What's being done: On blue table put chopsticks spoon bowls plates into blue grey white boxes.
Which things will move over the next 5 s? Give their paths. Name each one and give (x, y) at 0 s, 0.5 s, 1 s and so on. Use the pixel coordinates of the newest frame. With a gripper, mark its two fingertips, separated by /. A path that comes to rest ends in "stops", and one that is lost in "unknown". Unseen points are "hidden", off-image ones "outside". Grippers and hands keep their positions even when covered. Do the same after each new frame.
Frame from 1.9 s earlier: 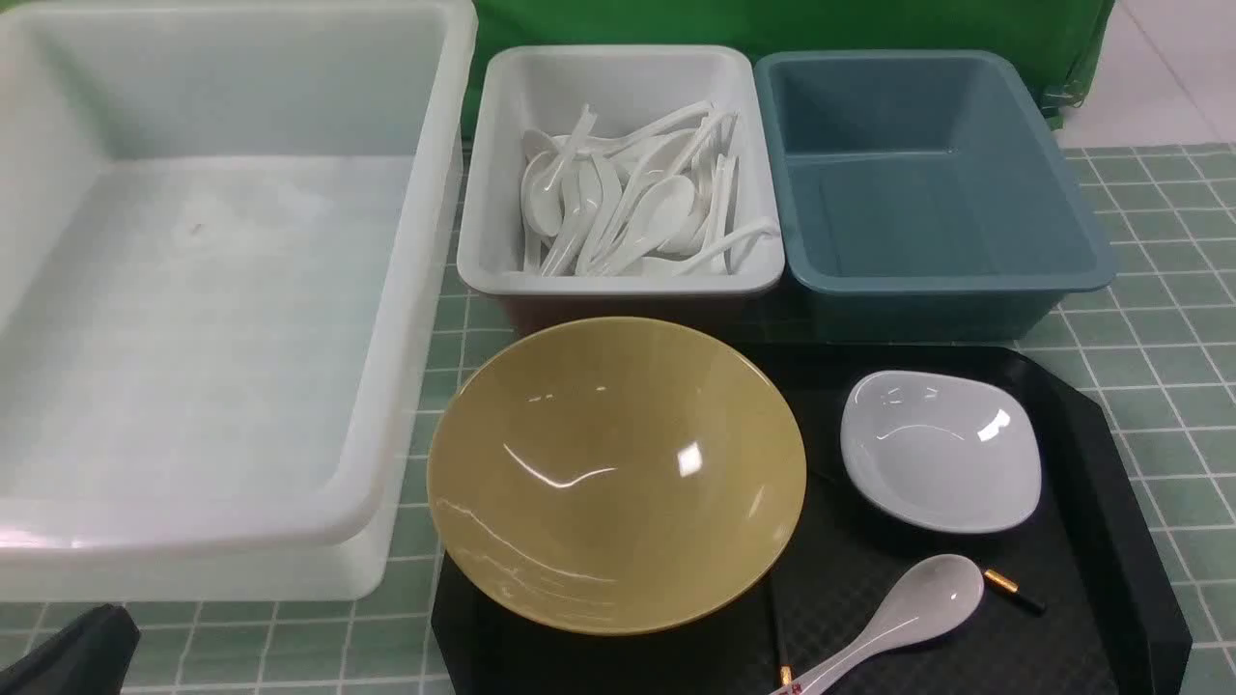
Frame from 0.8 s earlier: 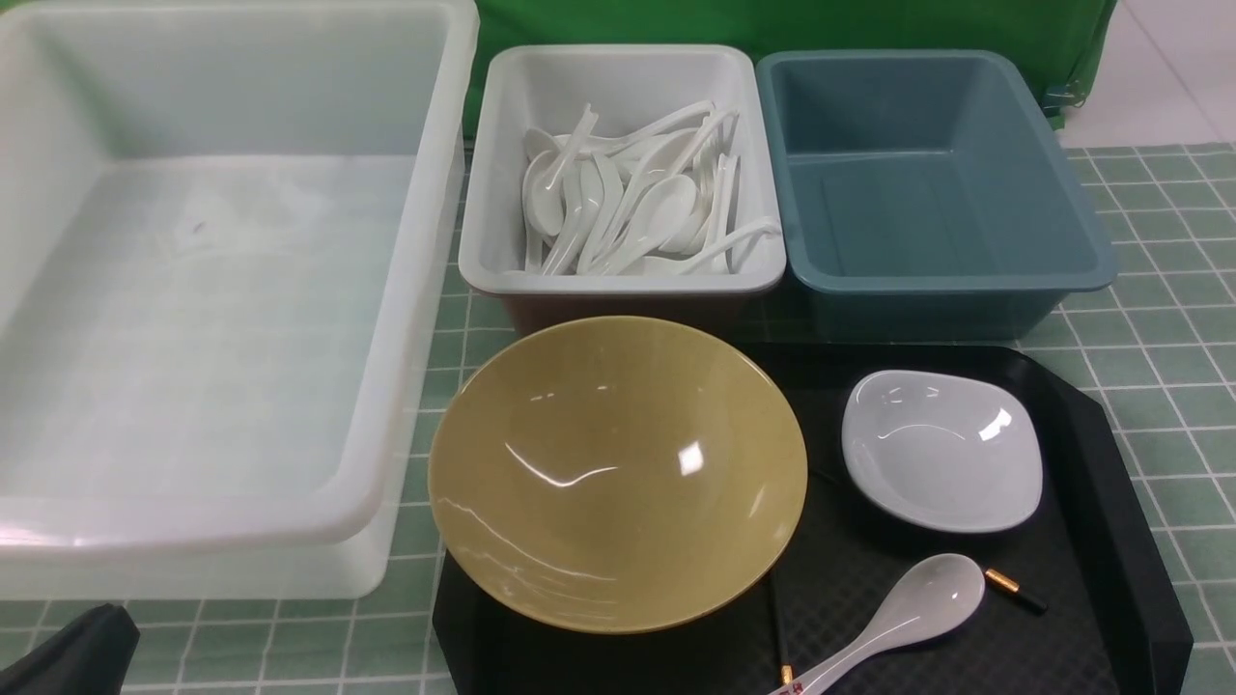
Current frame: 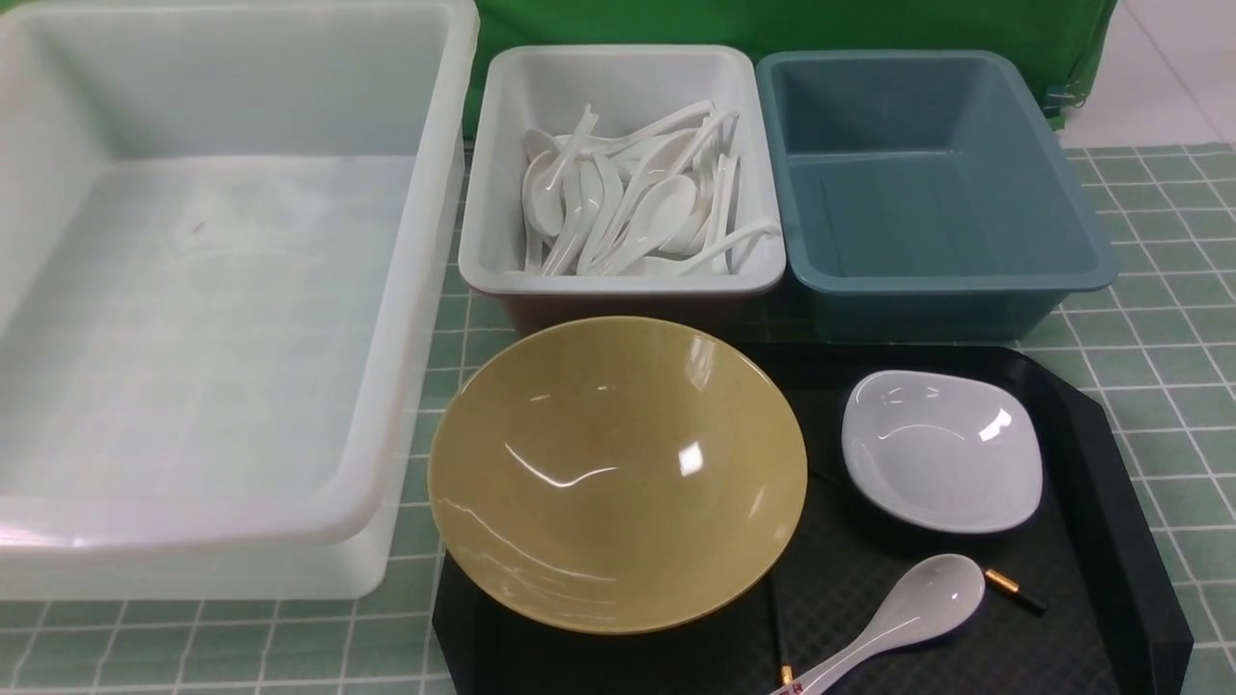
large tan bowl: (618, 475) (618, 475) (618, 475) (618, 475) (623, 485) (628, 489) (630, 485) (626, 480) (626, 479) (699, 527) (711, 532)
black chopstick with gold band: (771, 552) (771, 552) (771, 552) (771, 552) (771, 552) (771, 552) (771, 552) (771, 552) (771, 552) (796, 552) (804, 552)
robot's left gripper: outside outside (209, 283)/(209, 283) (636, 437)/(636, 437) (735, 590)/(735, 590) (797, 510)/(805, 518) (520, 359)/(573, 398) (520, 433)/(568, 470) (475, 390)/(528, 422) (557, 464)/(611, 488) (577, 497)/(623, 520)
robot's right gripper: outside outside outside (1101, 576)/(1107, 571) (1099, 562)/(1104, 557) (1100, 547)/(1106, 542) stops

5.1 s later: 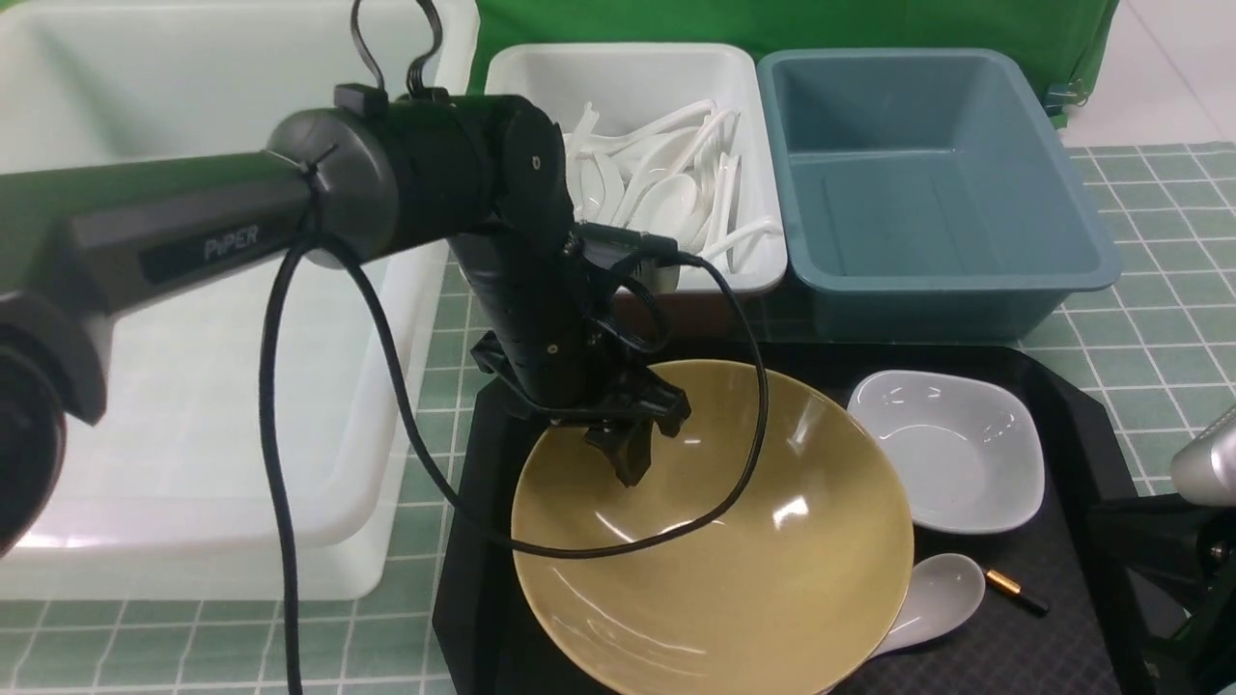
large tan bowl: (713, 533) (708, 446) (390, 103) (138, 277) (133, 330) (126, 336) (84, 363) (70, 373) stops
robot's left gripper: (579, 505)/(617, 525) (626, 412)/(628, 414) (113, 27)/(116, 27) outside outside (114, 372)/(159, 361) outside (105, 269)/(145, 265) outside outside outside
robot's right gripper: (1099, 546)/(1106, 540) (1098, 548)/(1105, 542) (1095, 569)/(1103, 562) (1096, 552)/(1106, 544) (1095, 553)/(1107, 544) (1095, 552)/(1107, 543) (1095, 550)/(1107, 542) (1094, 545)/(1107, 536) (1001, 519)/(1061, 504) (954, 465)/(1020, 458) (978, 492)/(1044, 497)

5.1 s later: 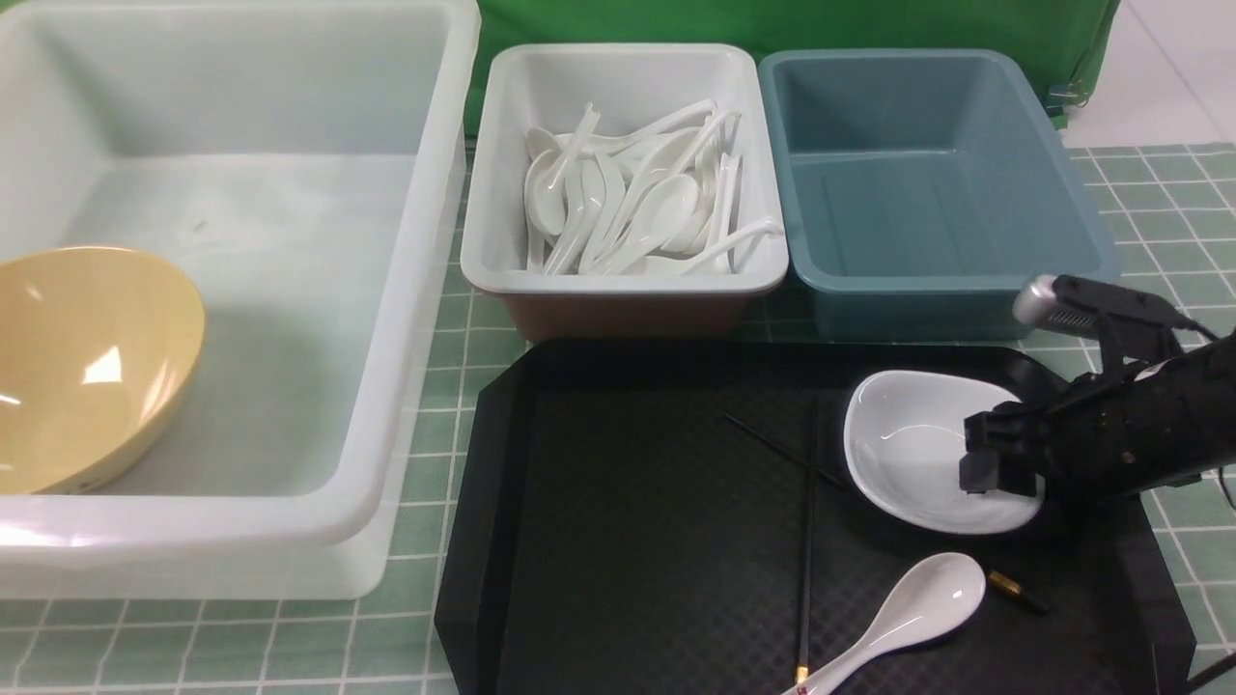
small white dish: (942, 452) (928, 372) (779, 322) (545, 325) (311, 328) (310, 373) (309, 418) (323, 438) stops
white spoon with red tip: (896, 624) (896, 624) (896, 624) (896, 624) (896, 624) (896, 624) (896, 624) (892, 624) (878, 618) (855, 597) (835, 583)
robot's right gripper: (964, 496)/(1029, 505) (981, 430)/(991, 430) (668, 85)/(678, 81) (271, 247)/(276, 236) (312, 269)/(315, 258) (325, 358)/(337, 334) (343, 132)/(400, 70) (843, 340)/(899, 284) (908, 674)/(951, 617) (885, 605)/(941, 567) (807, 569)/(865, 547)

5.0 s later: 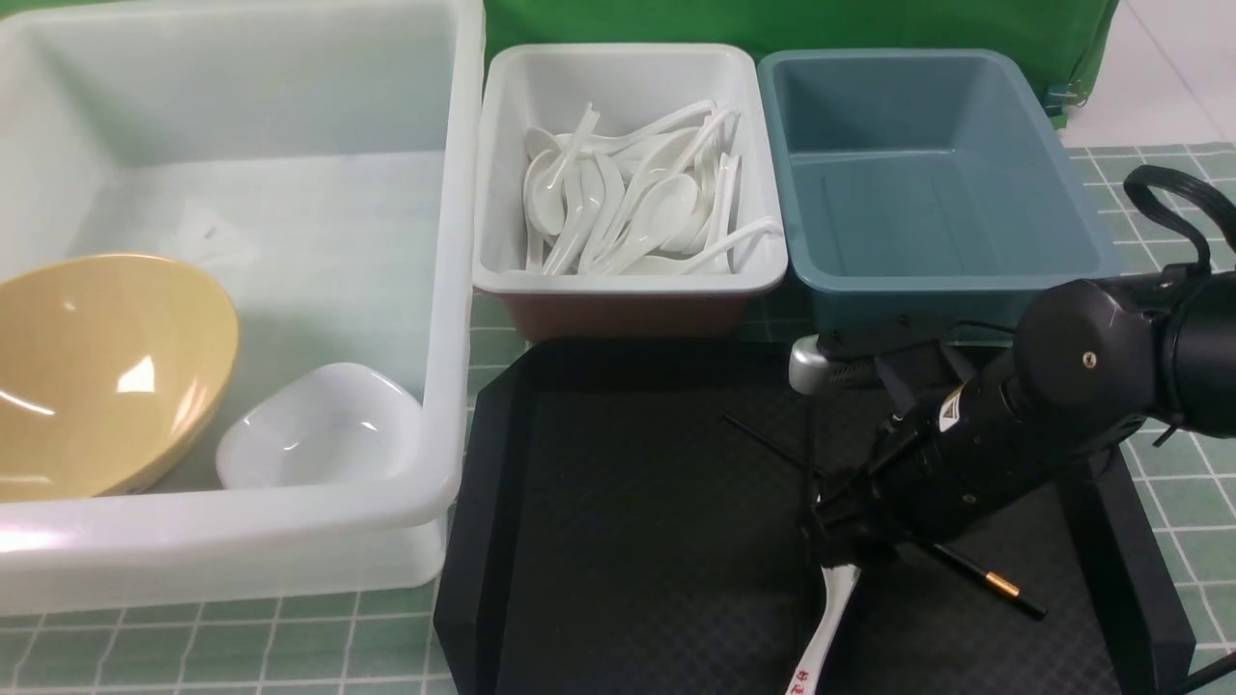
white spoon with red tip: (836, 585) (823, 513) (740, 265) (653, 144) (637, 189) stops
black chopstick with gold band: (884, 514) (884, 514) (884, 514) (884, 514) (884, 516) (916, 476) (976, 399) (1013, 305) (915, 143) (875, 243) (875, 243)
black chopstick with gold band: (805, 552) (783, 553) (774, 554) (774, 554) (774, 554) (774, 554) (772, 554) (771, 554) (771, 554) (769, 555) (761, 560)
robot's right gripper: (810, 573)/(869, 550) (815, 542)/(825, 538) (705, 73)/(717, 69) (655, 116)/(704, 93) (856, 493)/(895, 463) (851, 552)/(864, 538) (915, 510)/(923, 502) (955, 247)/(964, 237) (904, 140)/(935, 134) (786, 473)/(825, 452) (722, 589)/(758, 563)

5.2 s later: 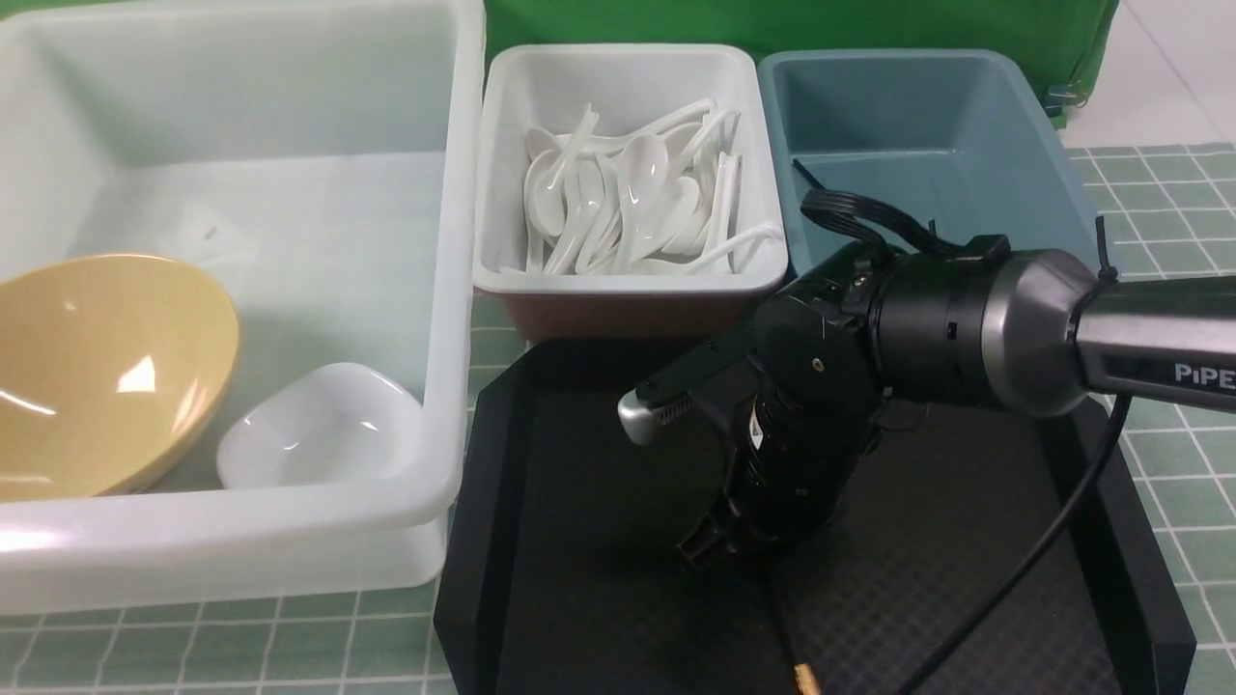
black chopstick with gold band: (757, 562) (813, 298) (881, 175) (902, 222) (892, 235) stops
robot's right gripper: (730, 592)/(757, 571) (750, 381)/(759, 372) (858, 65)/(875, 58) (988, 31)/(1021, 19) outside outside outside outside outside stops

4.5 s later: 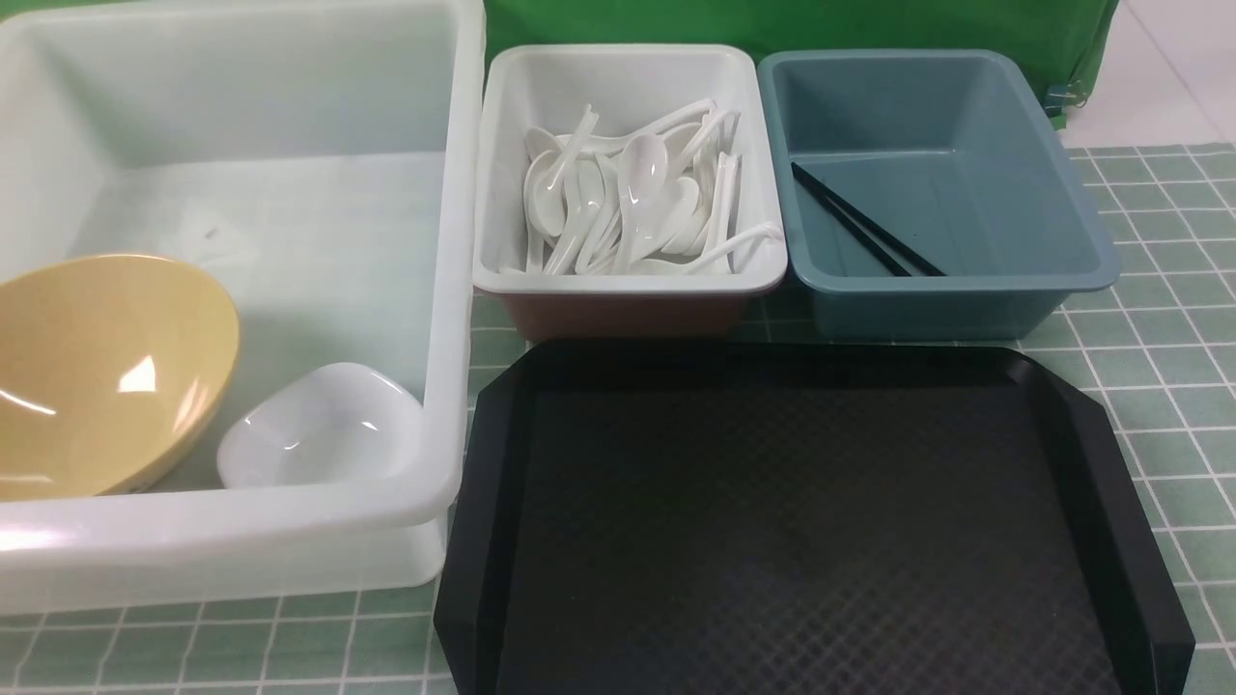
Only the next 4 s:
robot's left gripper: outside outside outside (51, 682)/(53, 682) outside outside (65, 681)/(68, 682) stops

